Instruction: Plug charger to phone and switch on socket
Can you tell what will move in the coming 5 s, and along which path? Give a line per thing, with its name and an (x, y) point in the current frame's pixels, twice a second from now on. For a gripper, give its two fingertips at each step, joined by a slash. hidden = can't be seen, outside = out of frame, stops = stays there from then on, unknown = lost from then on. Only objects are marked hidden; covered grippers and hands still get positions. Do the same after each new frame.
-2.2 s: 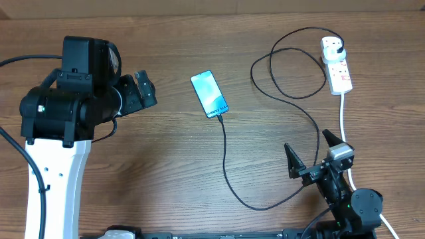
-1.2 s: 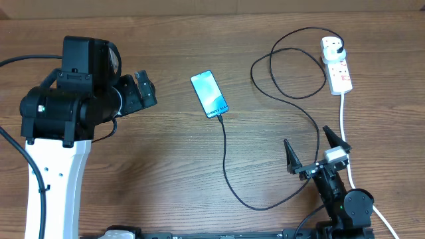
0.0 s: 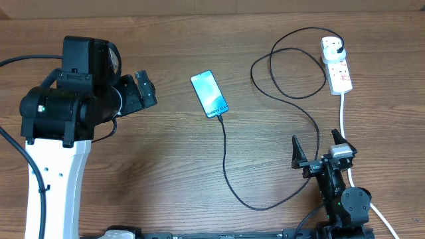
robot's left gripper: (113, 105)/(151, 90) (113, 105)/(151, 90) (113, 105)/(151, 90) (113, 105)/(151, 90) (112, 110)/(151, 96) (110, 122)/(149, 106) (127, 135)/(161, 125) (135, 141)/(167, 139) (127, 142)/(159, 143) (104, 141)/(141, 139) (101, 136)/(136, 132)

